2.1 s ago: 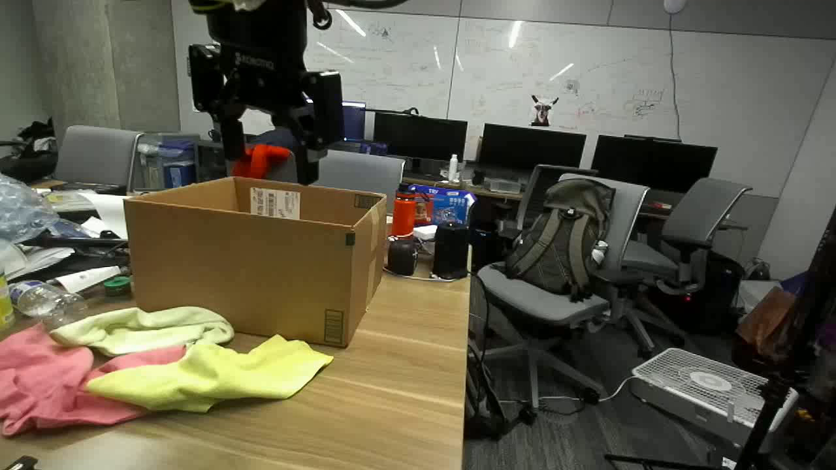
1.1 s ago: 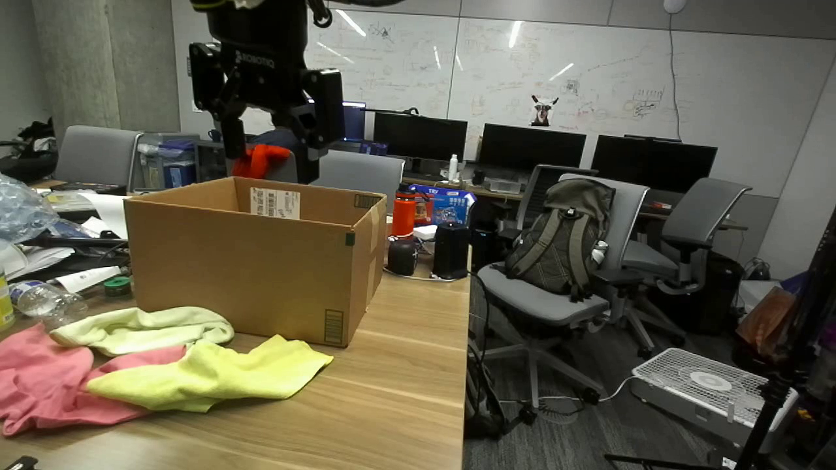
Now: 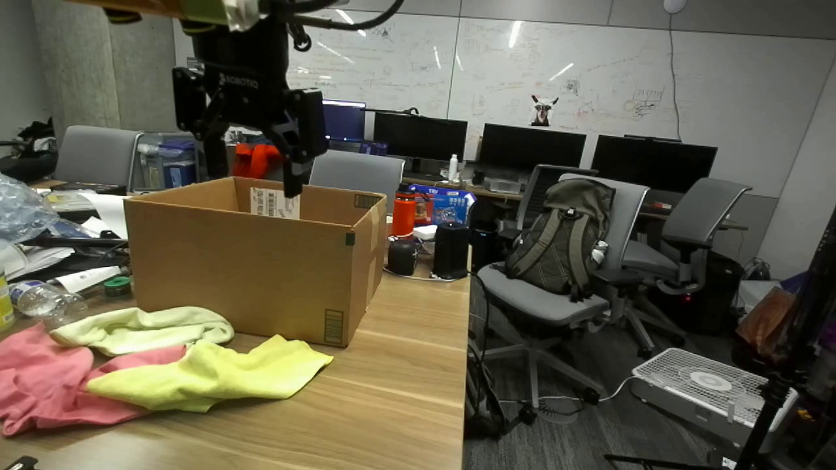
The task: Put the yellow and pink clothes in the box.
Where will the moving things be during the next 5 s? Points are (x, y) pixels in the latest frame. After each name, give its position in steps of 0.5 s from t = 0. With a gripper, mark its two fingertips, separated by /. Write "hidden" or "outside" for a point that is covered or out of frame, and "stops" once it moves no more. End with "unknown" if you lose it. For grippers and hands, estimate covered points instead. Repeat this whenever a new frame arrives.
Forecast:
gripper: (292, 195)/(222, 179) (271, 226)/(202, 215) (284, 255)/(220, 245) (286, 280)/(226, 271) (274, 308)/(214, 301) (265, 321)/(208, 314) (268, 337)/(216, 323) (279, 344)/(230, 328) (261, 361)/(209, 346) (236, 383)/(175, 374) (227, 378)/(165, 371)

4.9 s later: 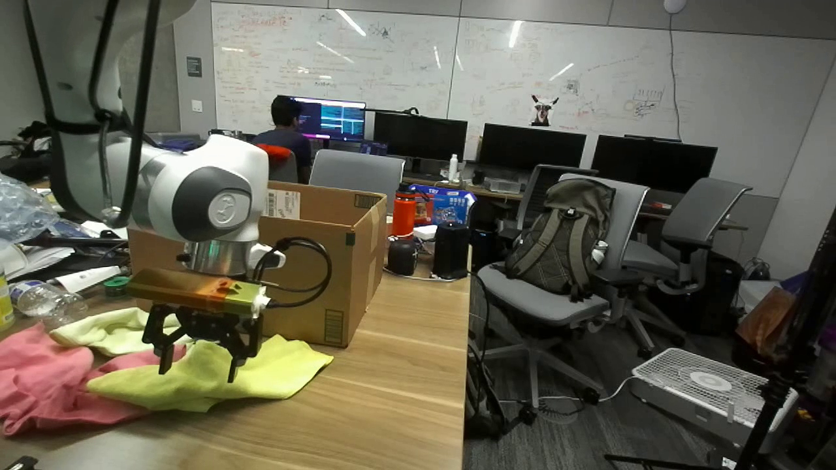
yellow cloth: (216, 373) (216, 373) (216, 373) (218, 374) (225, 373) (228, 365) (227, 352) (230, 324) (238, 276) (241, 229) (250, 182)
gripper: (228, 379)/(166, 372) (223, 377)/(162, 371) (233, 386)/(176, 378) (236, 385)/(193, 378) (223, 382)/(213, 380) (229, 354)/(225, 353) (231, 322)/(227, 322) (233, 284)/(229, 284) (244, 232)/(240, 232) (254, 186)/(250, 186) (260, 137)/(257, 137)

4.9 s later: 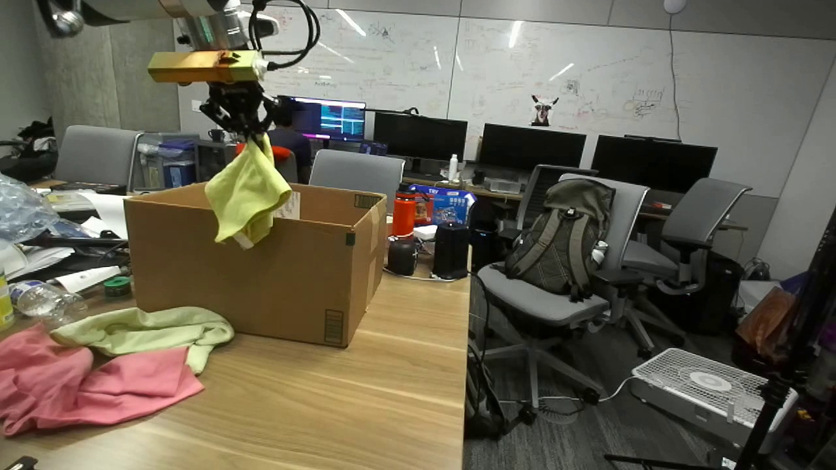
yellow cloth: (248, 193) (255, 153) hidden hidden hidden hidden hidden hidden hidden hidden hidden
gripper: (259, 152)/(256, 152) (258, 108)/(255, 108) (259, 103)/(252, 103) (268, 110)/(236, 112) (271, 113)/(226, 116) (273, 136)/(225, 142) (262, 158)/(211, 167) (241, 185)/(185, 193) (211, 208)/(148, 212) (191, 222)/(123, 221) (176, 241)/(106, 236)

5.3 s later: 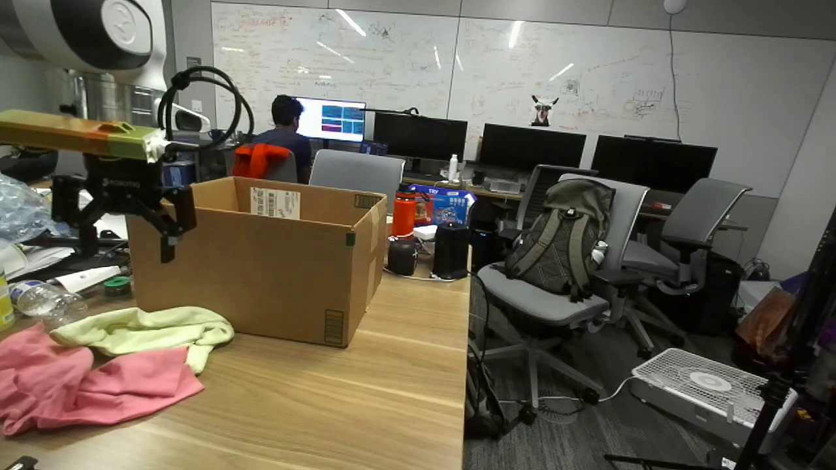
gripper: (166, 261)/(94, 257) (140, 295)/(61, 294) (123, 317)/(39, 319) (119, 325)/(35, 325) (126, 337)/(47, 337) (142, 343)/(69, 344) (141, 356)/(68, 359) (137, 364)/(64, 367) (133, 375)/(59, 379) (130, 374)/(58, 376) (139, 368)/(69, 369)

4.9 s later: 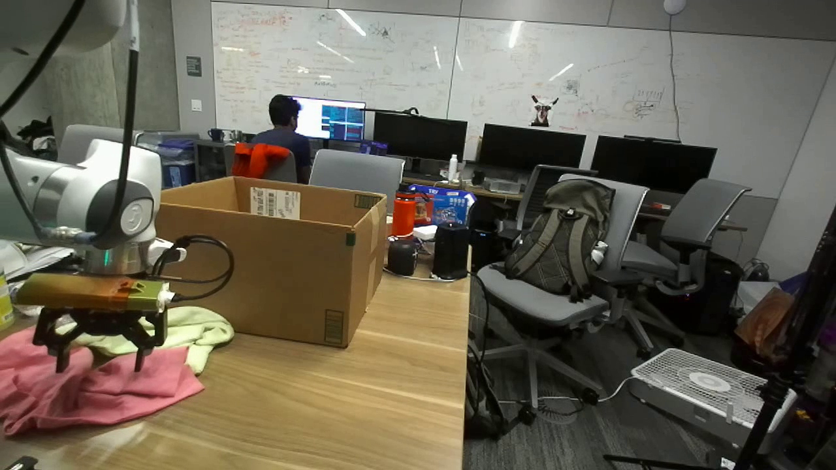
pink cloth: (84, 383) (84, 383) (84, 383) (86, 382) (84, 382) (82, 379) (87, 367) (100, 349) (127, 329) (137, 324) (154, 307)
gripper: (136, 367)/(65, 369) (147, 373)/(79, 374) (158, 375)/(94, 375) (173, 381)/(111, 382) (171, 382)/(127, 383) (157, 378)/(146, 378) (167, 349)/(156, 350) (178, 304)/(168, 304) (196, 269)/(186, 269) (201, 257)/(192, 258) (199, 220)/(189, 221)

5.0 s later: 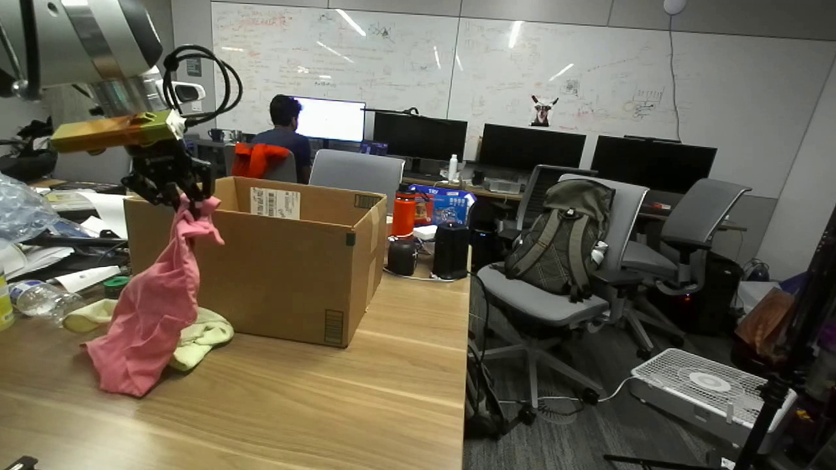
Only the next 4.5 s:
pink cloth: (154, 307) (172, 266) (190, 226) (207, 187) (208, 165) (210, 147) (213, 133) (216, 121) (218, 133) (223, 147)
gripper: (199, 220)/(189, 221) (212, 187)/(203, 188) (225, 140)/(217, 141) (228, 100)/(220, 101) (234, 78)/(226, 79) (230, 52)/(223, 53) (226, 33)/(218, 34) (226, 34)/(219, 35) (228, 47)/(221, 48) (233, 64)/(224, 65)

